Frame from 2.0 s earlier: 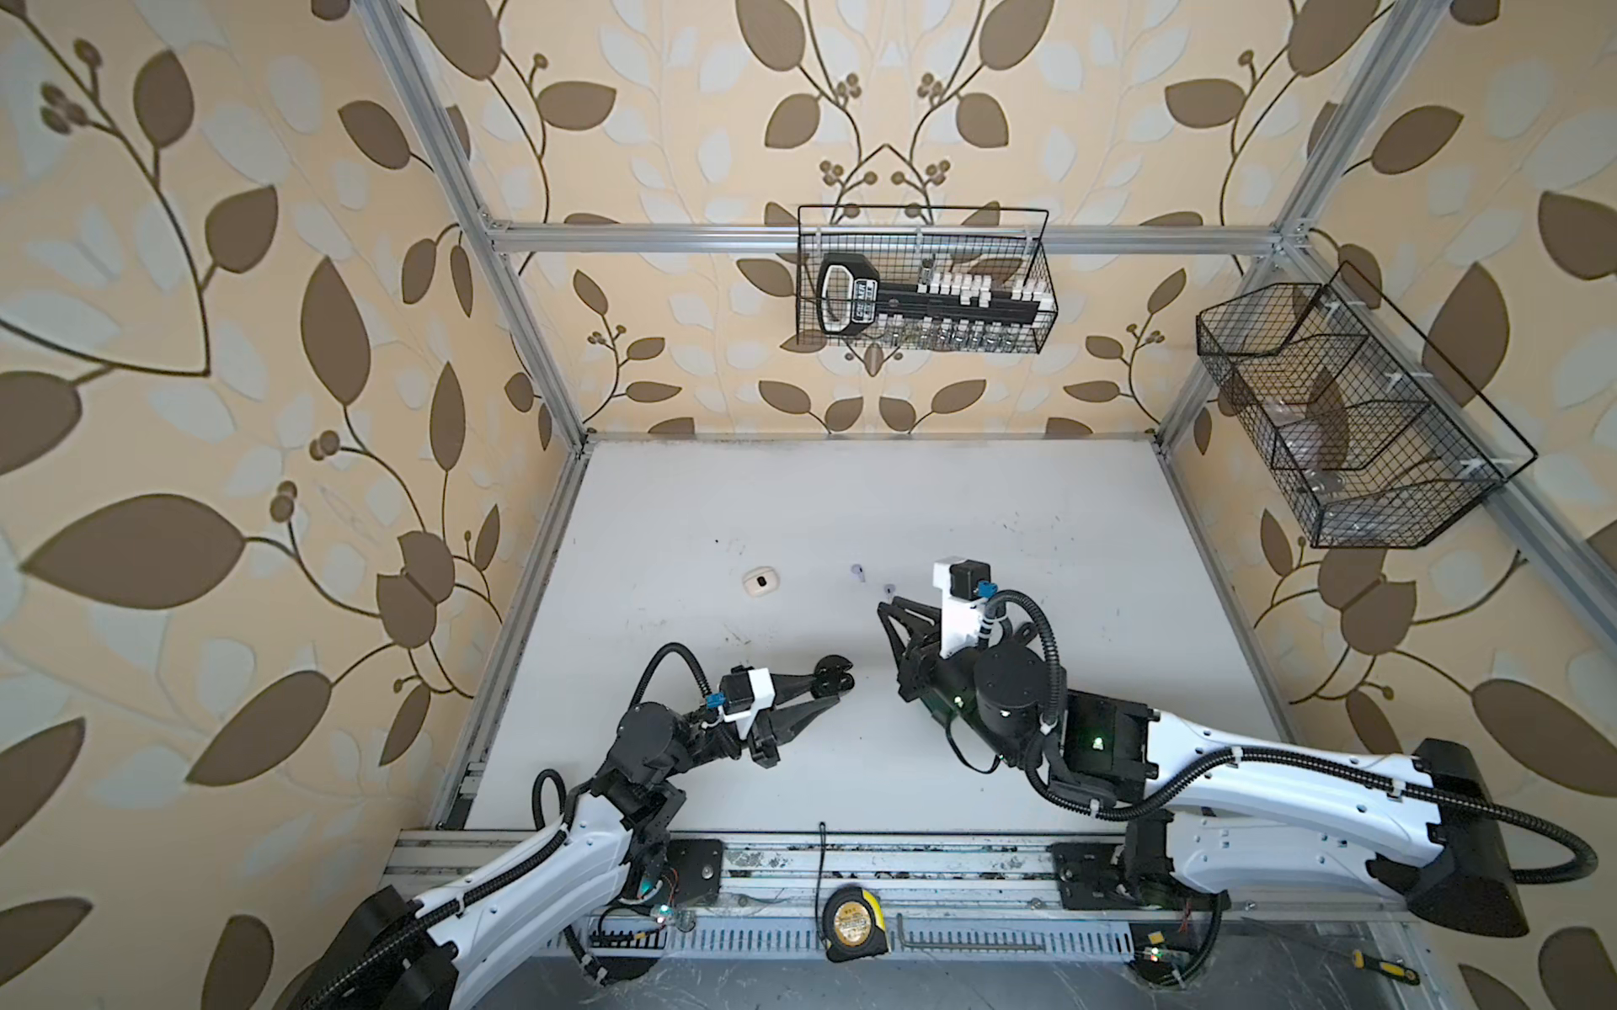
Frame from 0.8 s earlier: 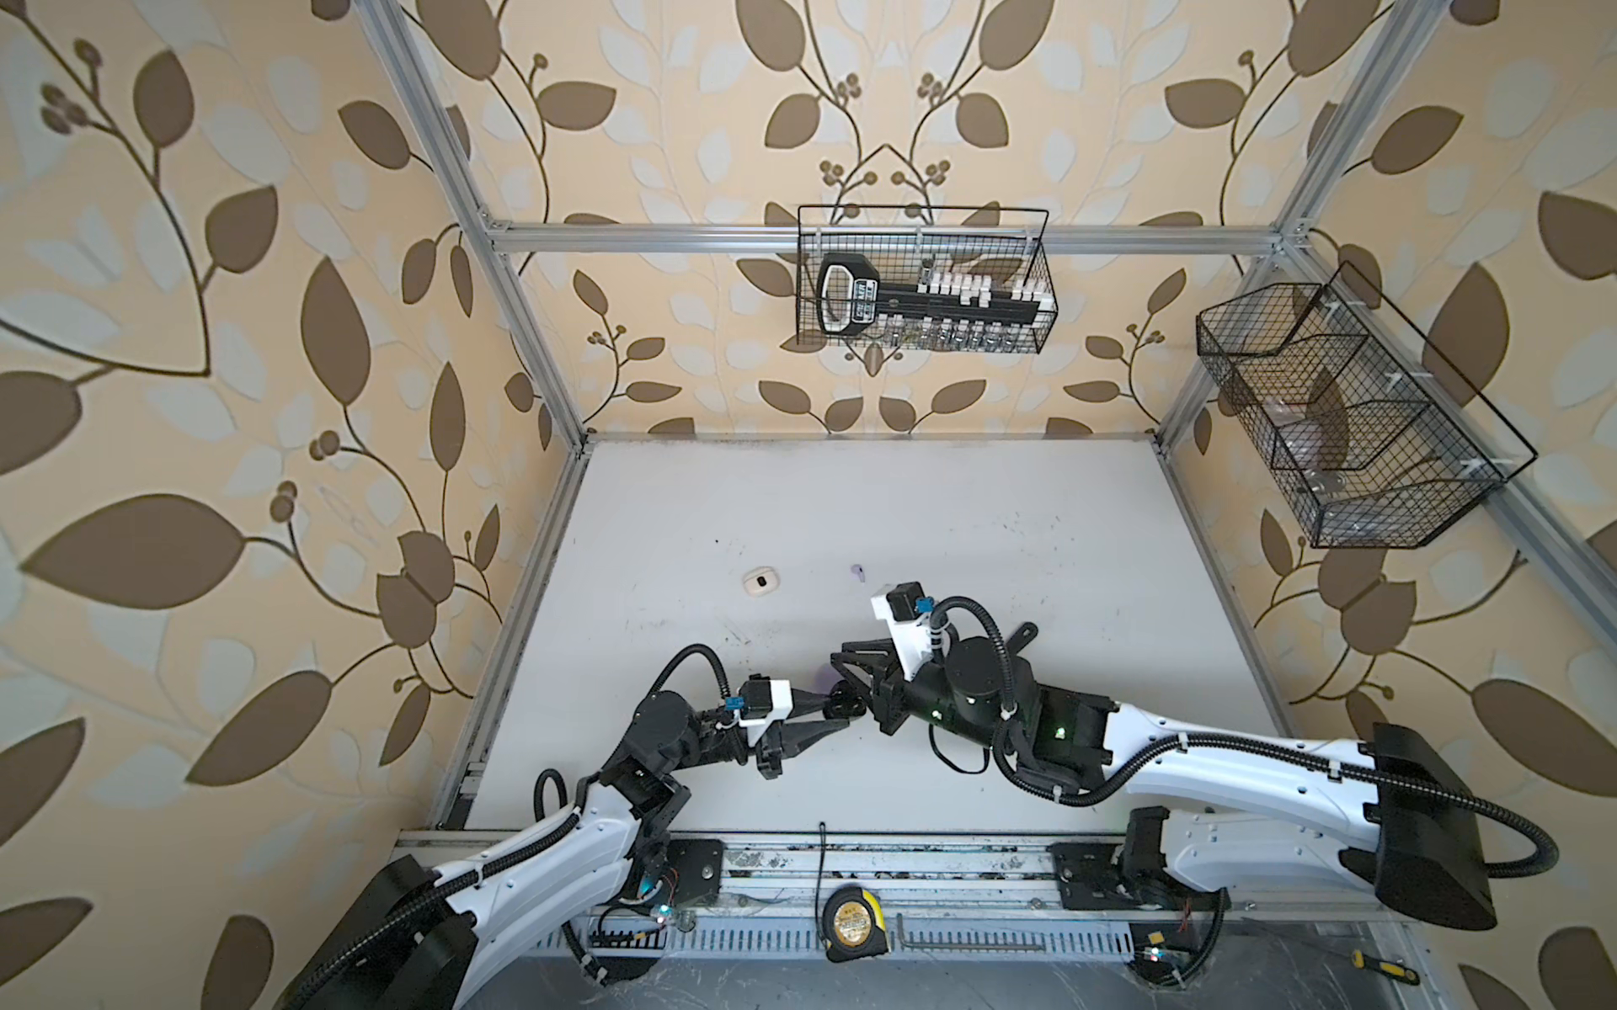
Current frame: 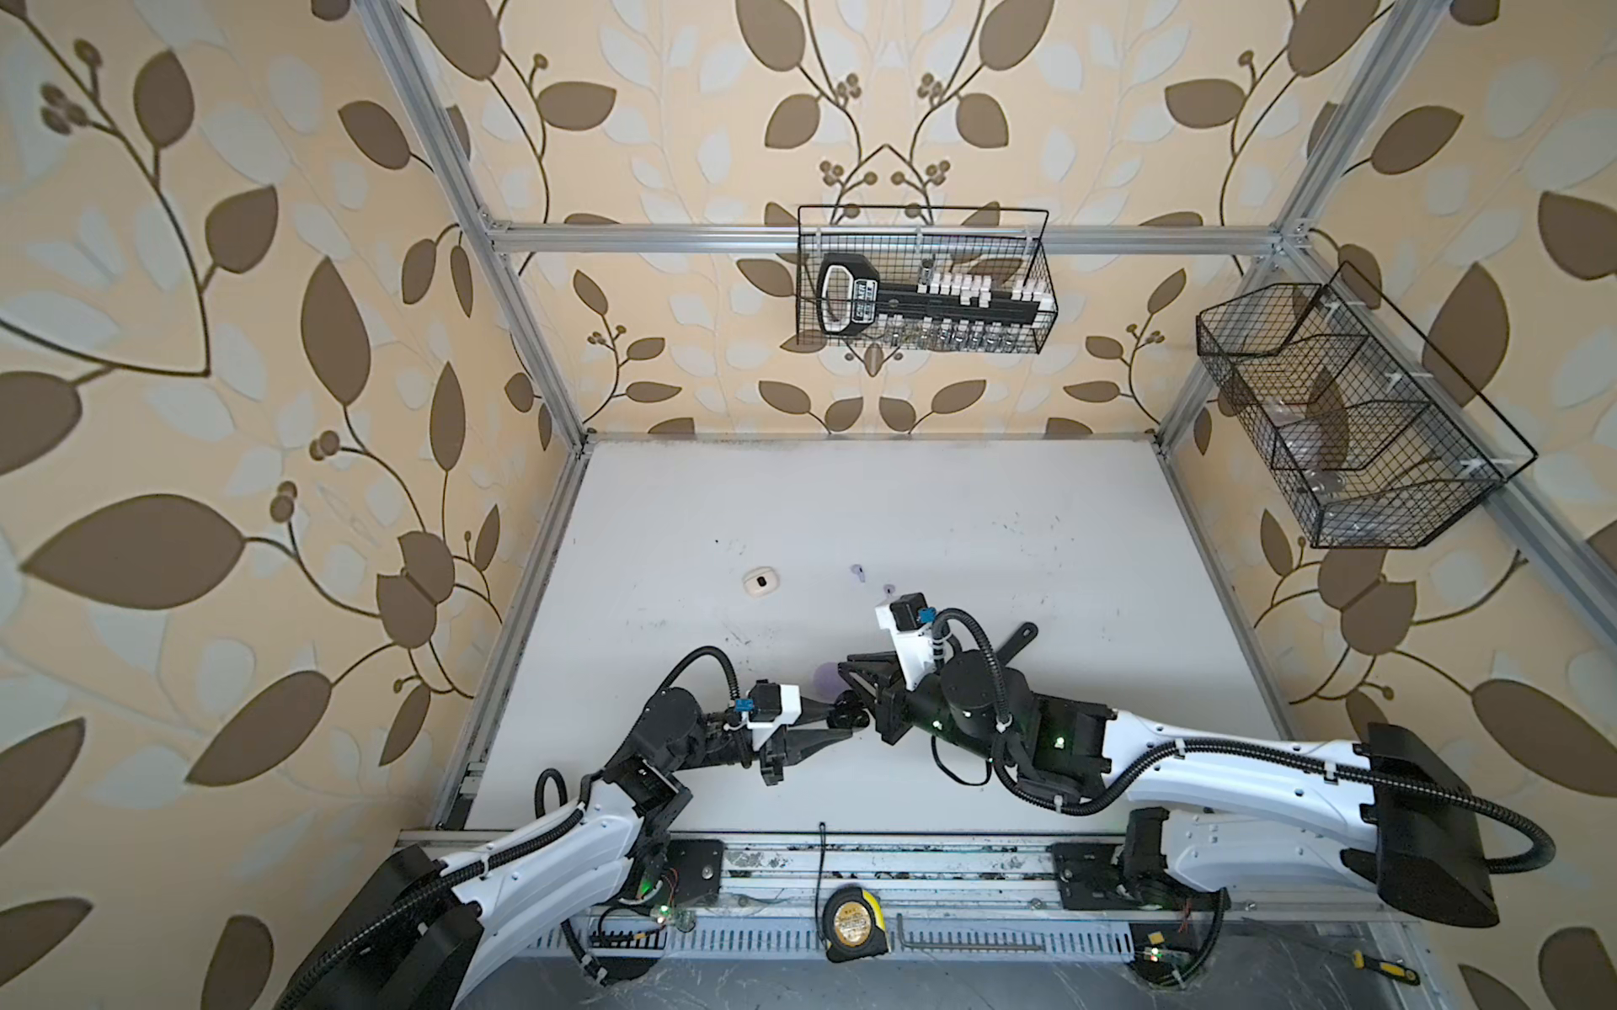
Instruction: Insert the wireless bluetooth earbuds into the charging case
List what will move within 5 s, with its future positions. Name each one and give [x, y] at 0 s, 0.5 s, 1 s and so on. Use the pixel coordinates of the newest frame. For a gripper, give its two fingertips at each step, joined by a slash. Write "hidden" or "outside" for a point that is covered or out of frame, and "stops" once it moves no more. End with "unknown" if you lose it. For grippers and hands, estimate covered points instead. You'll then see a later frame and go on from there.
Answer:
black round charging case: [846, 712] [849, 717] [834, 658] [820, 599] [812, 574] [814, 587] stops
robot's left gripper: [846, 711]/[849, 729] [847, 715]/[850, 733] [851, 705]/[853, 723] [817, 604]/[826, 610] [815, 572]/[823, 569] [816, 591]/[824, 586] [813, 594]/[826, 586] [798, 589]/[828, 574] [734, 580]/[784, 571] [717, 584]/[773, 580] [716, 590]/[772, 586]
robot's right gripper: [840, 670]/[847, 664] [845, 668]/[853, 663] [846, 694]/[855, 687] [895, 685]/[919, 671] [884, 698]/[912, 678] [874, 703]/[903, 682] [871, 702]/[903, 680] [862, 705]/[898, 677] [837, 734]/[865, 698] [821, 699]/[846, 665] [817, 689]/[834, 664]

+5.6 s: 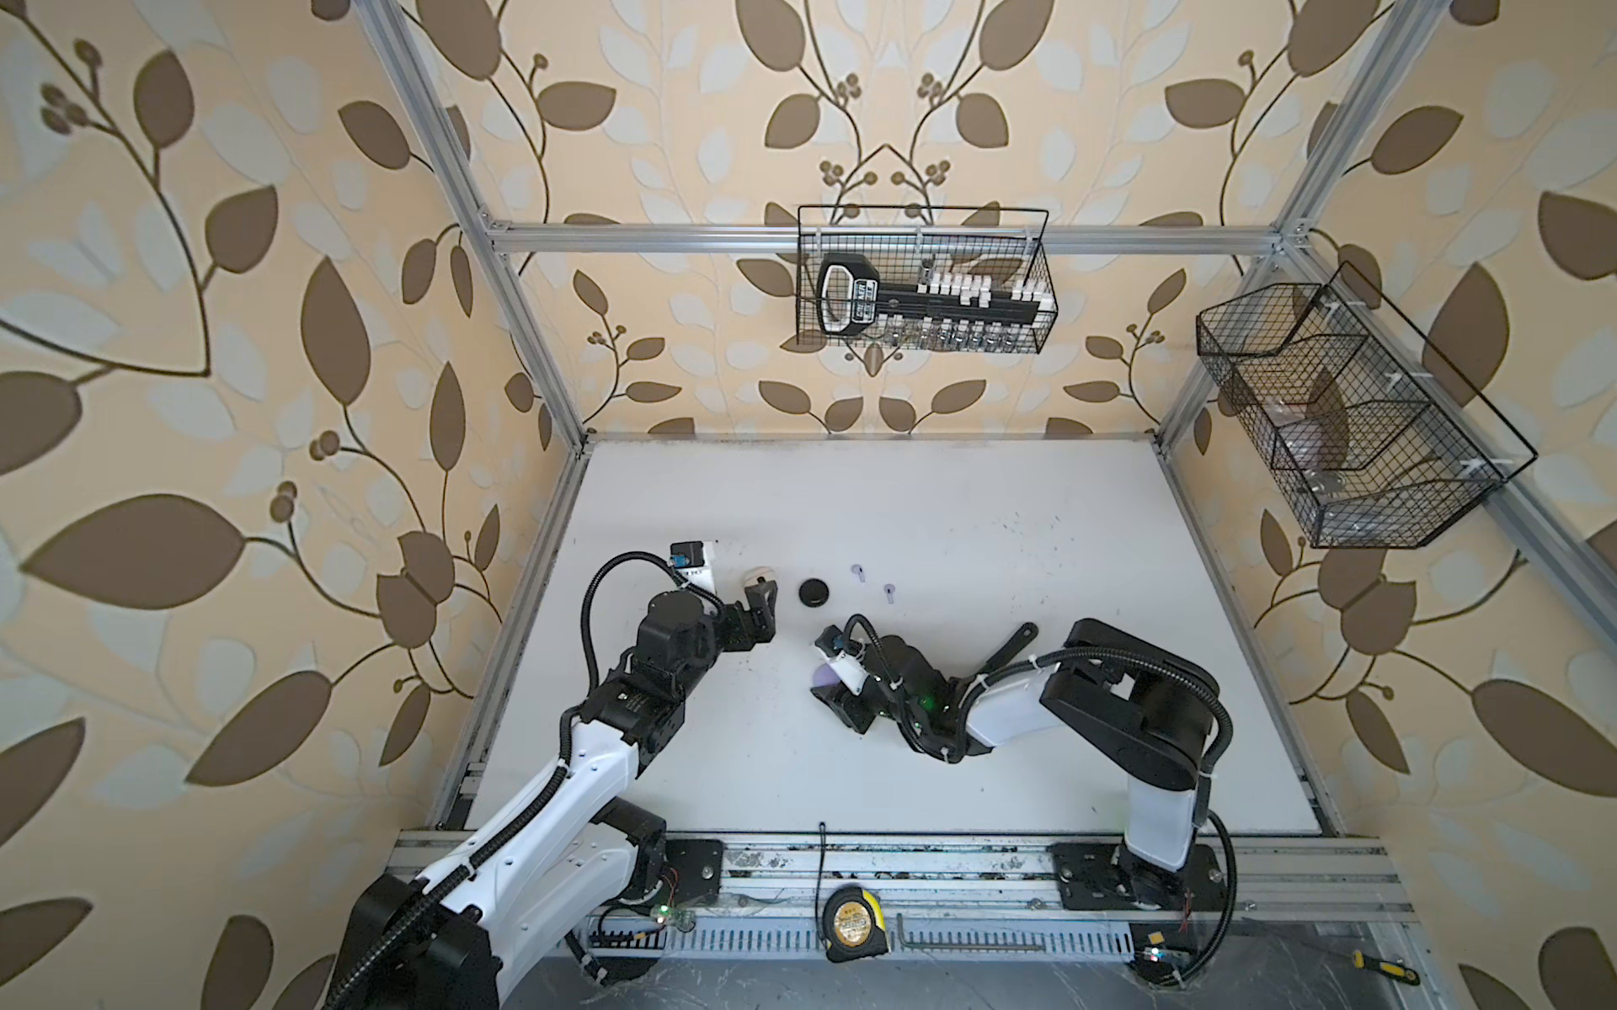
purple round charging case: [831, 679] [831, 679] [831, 679] [831, 679] [839, 679] [846, 668] [866, 653] stops
robot's left gripper: [716, 590]/[773, 586] [717, 590]/[774, 587] [717, 592]/[775, 589] [718, 592]/[776, 590] [719, 592]/[777, 590] [740, 591]/[790, 593] [787, 601]/[814, 618] [826, 623]/[840, 643] [853, 651]/[863, 672] stops
robot's right gripper: [816, 692]/[834, 667] [818, 698]/[841, 667] [823, 699]/[846, 670] [817, 694]/[843, 667] [823, 689]/[844, 671] [840, 686]/[858, 664] [854, 667]/[871, 637] [867, 673]/[884, 641] [851, 674]/[866, 640] stops

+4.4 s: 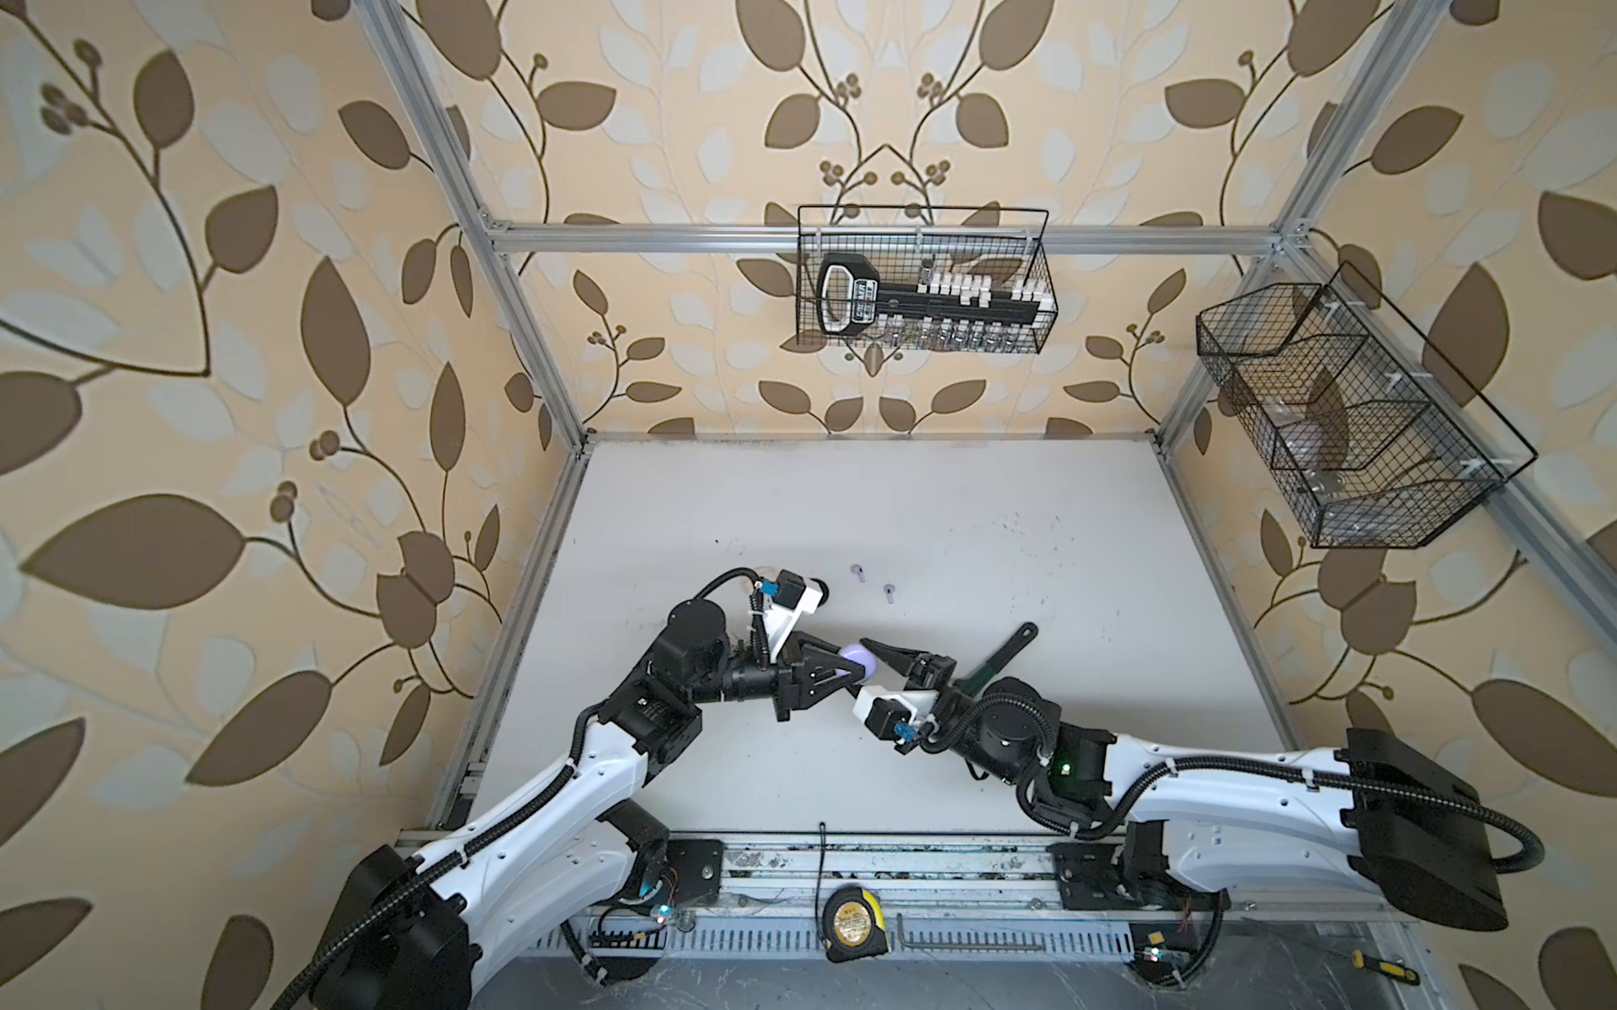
purple round charging case: [857, 662] [859, 656] [861, 659] [847, 677] [842, 687] [839, 694] [842, 693] [834, 682] [819, 667] stops
robot's left gripper: [858, 661]/[862, 669] [859, 660]/[865, 675] [858, 665]/[863, 675] [842, 681]/[846, 696] [839, 688]/[843, 705] [839, 691]/[842, 708] [842, 699]/[844, 717] [832, 683]/[836, 700] [819, 666]/[825, 681] stops
robot's right gripper: [847, 680]/[861, 646] [851, 674]/[865, 641] [850, 679]/[863, 645] [849, 706]/[870, 652] [841, 708]/[861, 659] [844, 701]/[864, 655] [861, 671]/[885, 630] [928, 545]/[956, 538] [887, 586]/[914, 581] [881, 593]/[906, 588] [881, 590]/[900, 586]

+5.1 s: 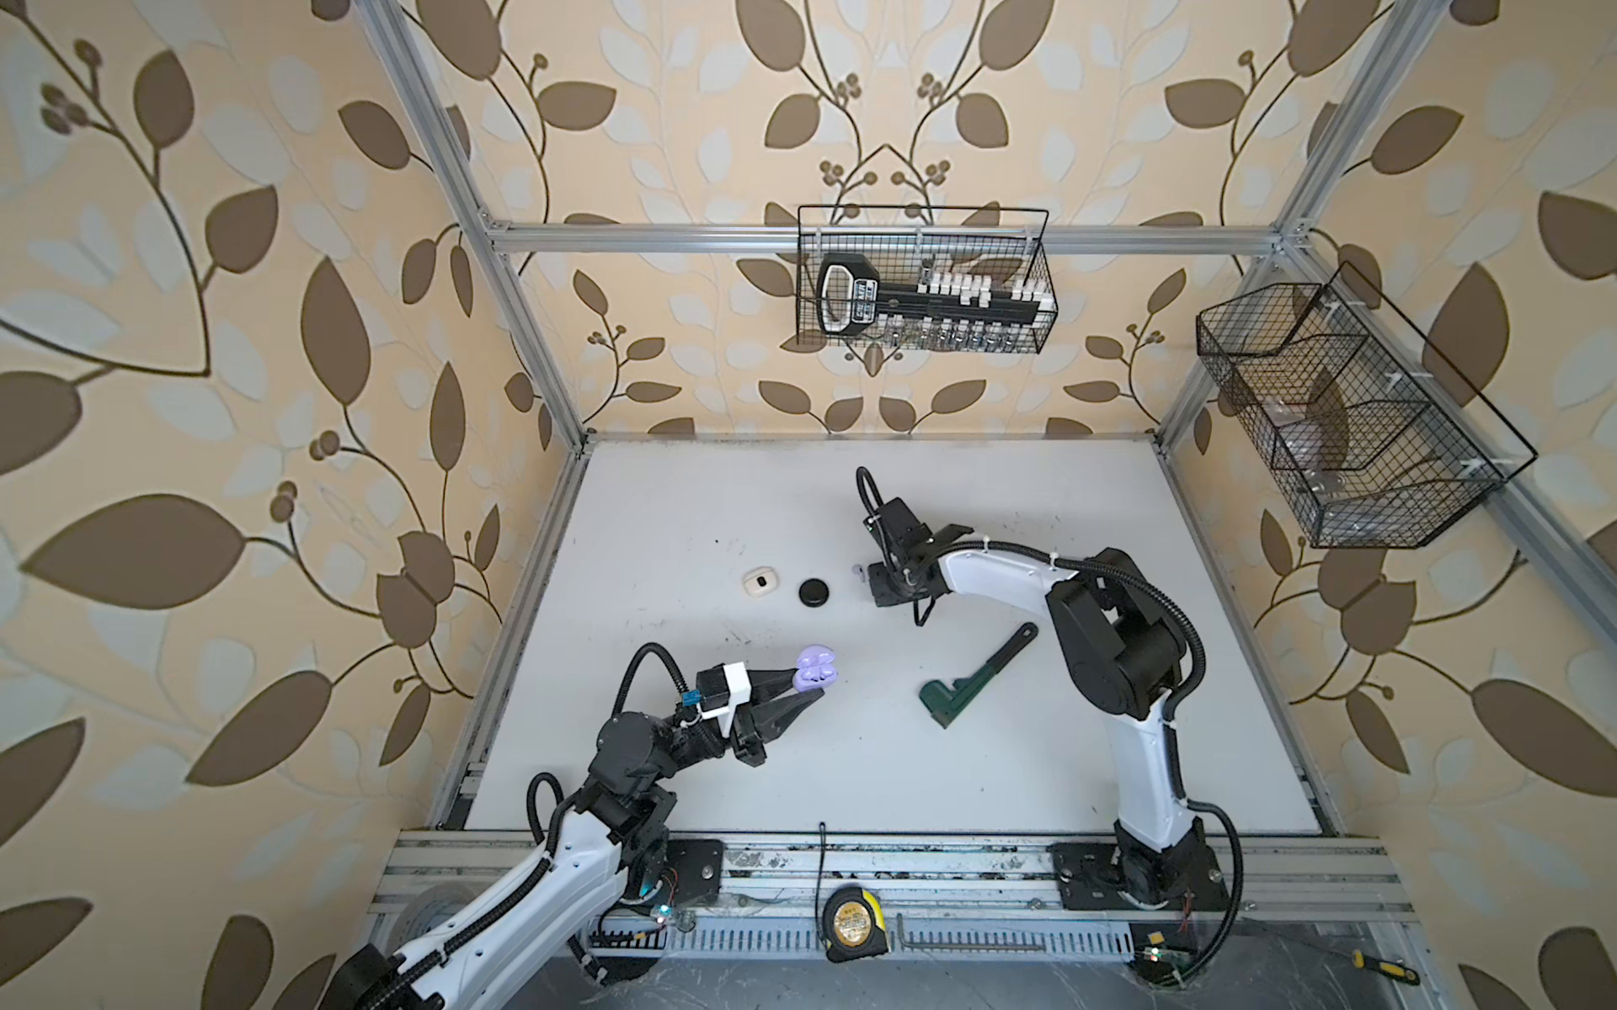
robot's right gripper: [883, 590]/[899, 586] [886, 588]/[896, 586] [895, 594]/[902, 593] [886, 568]/[894, 566] [863, 590]/[871, 588] [847, 617]/[853, 614] [825, 628]/[831, 625] [819, 631]/[825, 628] [816, 630]/[822, 628] [813, 632]/[819, 630] [807, 641]/[817, 637]

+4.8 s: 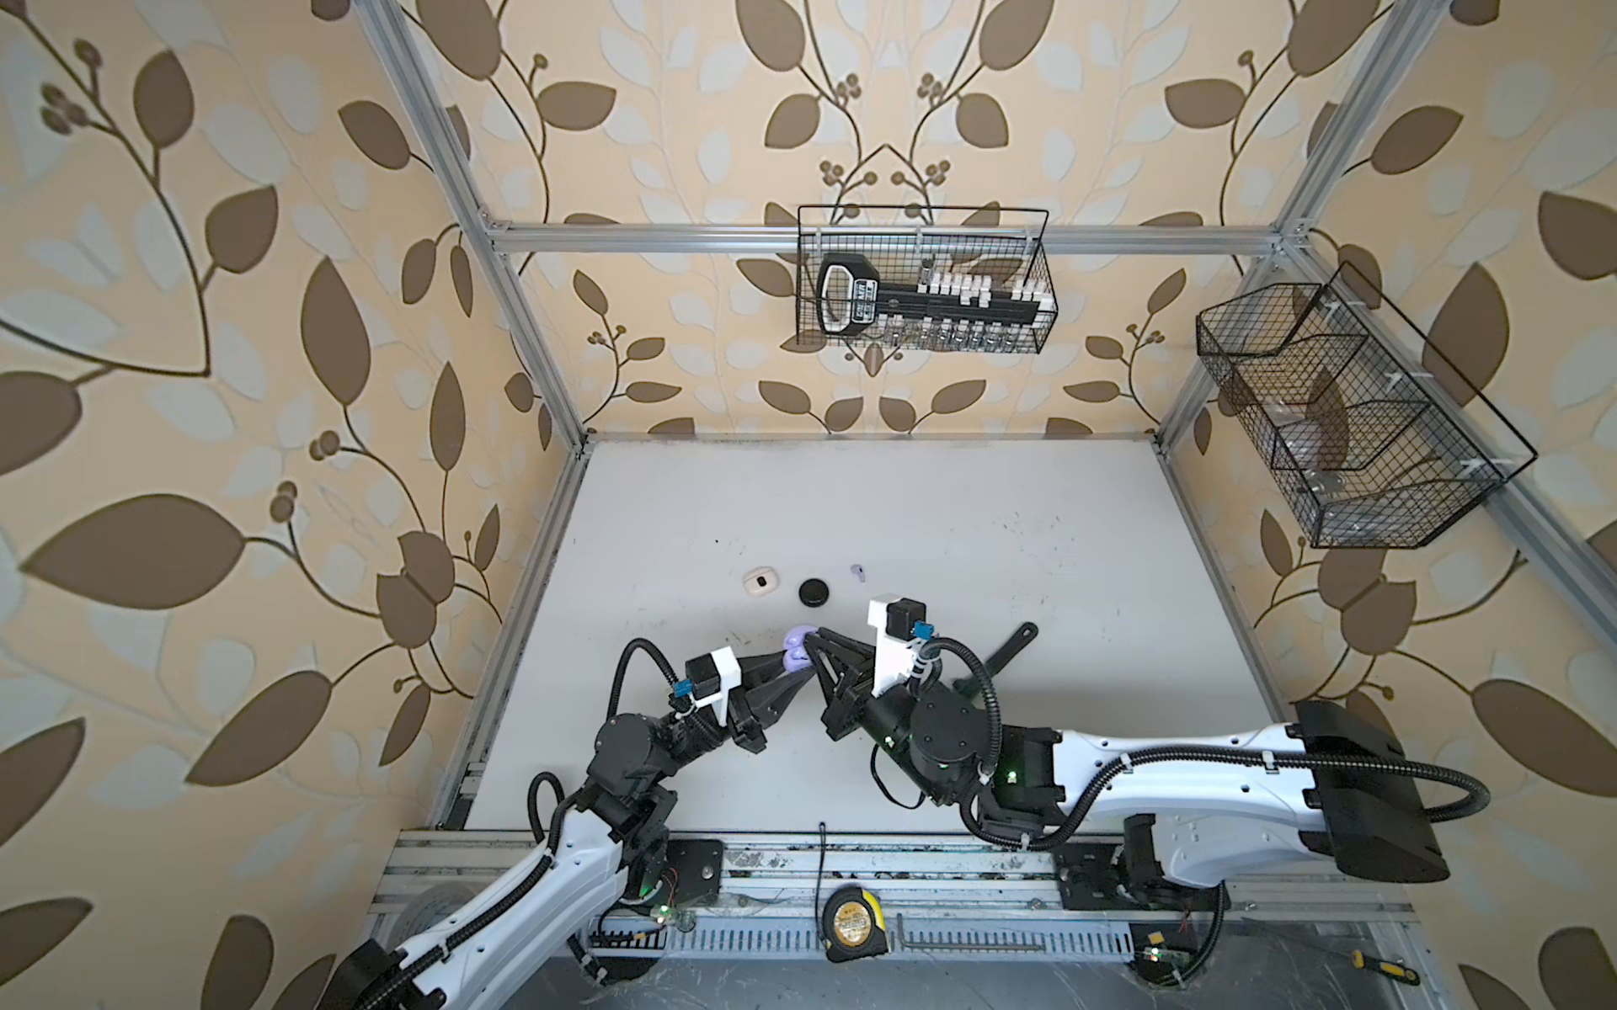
robot's right gripper: [808, 639]/[815, 637] [800, 648]/[821, 638] [872, 607]/[899, 598] [895, 535]/[927, 534] [850, 562]/[878, 556] [849, 562]/[876, 556] [848, 572]/[872, 566] stops

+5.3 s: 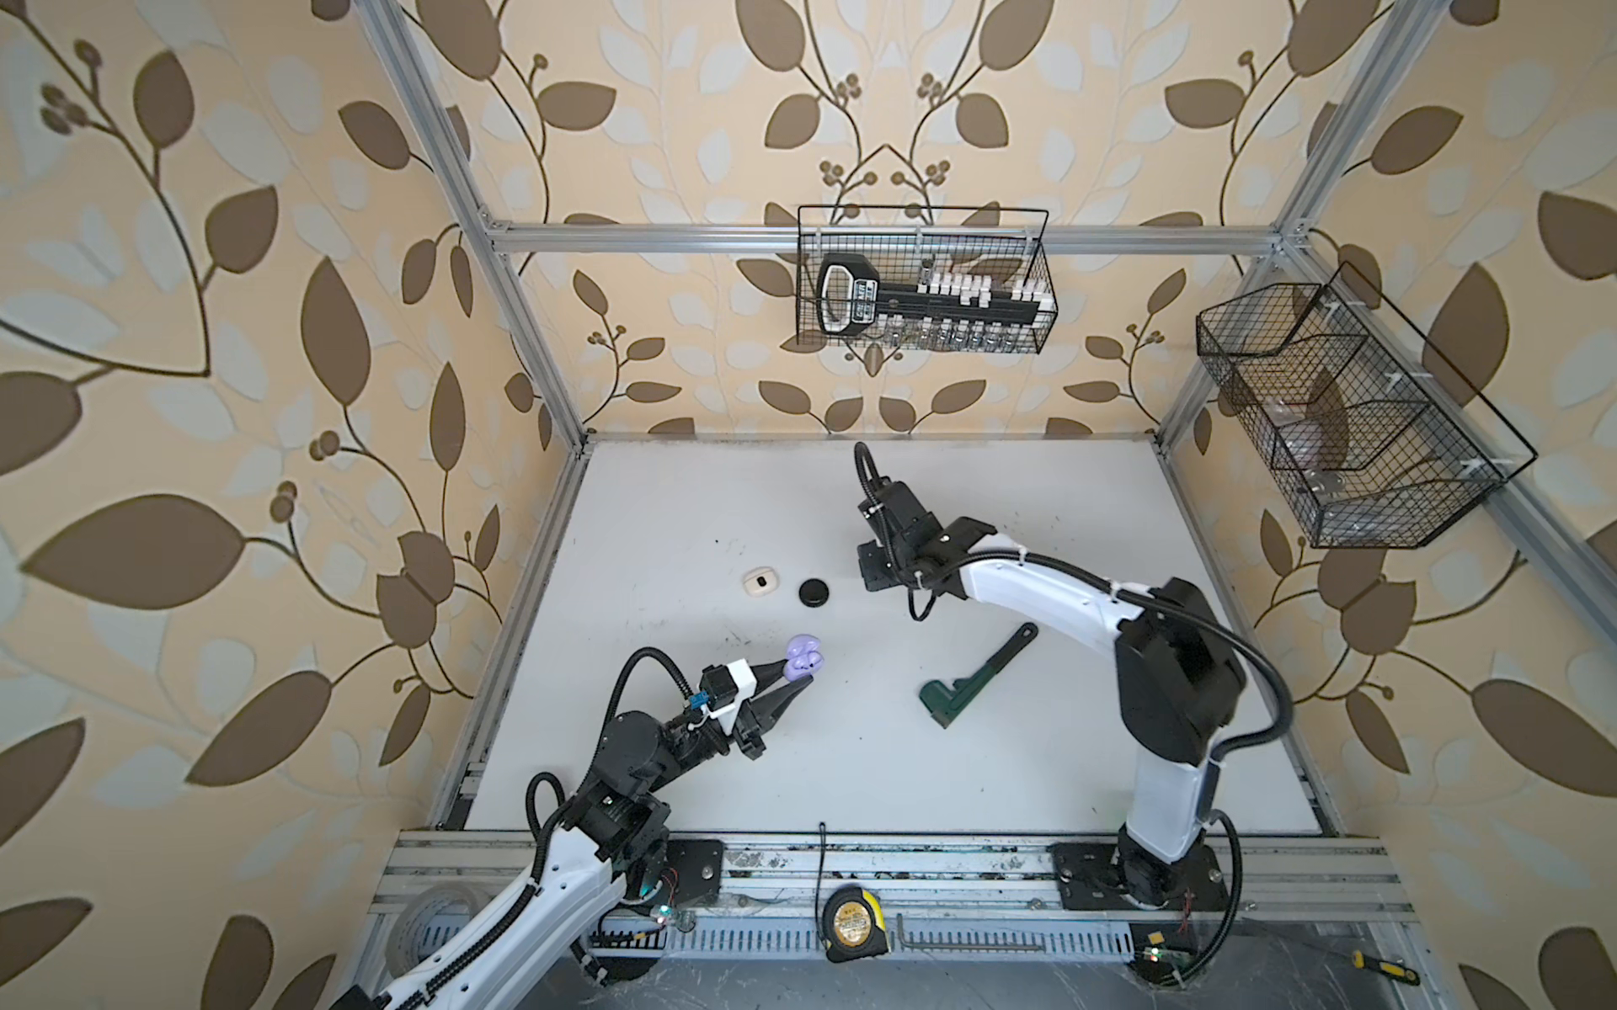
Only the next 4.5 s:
robot's right gripper: [874, 561]/[881, 560] [871, 584]/[879, 582] [838, 615]/[845, 612] [805, 638]/[811, 634] [794, 642]/[800, 639] [789, 646]/[800, 641] [783, 653]/[800, 644] [800, 637]/[821, 627] [806, 640]/[817, 635] [818, 632]/[828, 628]

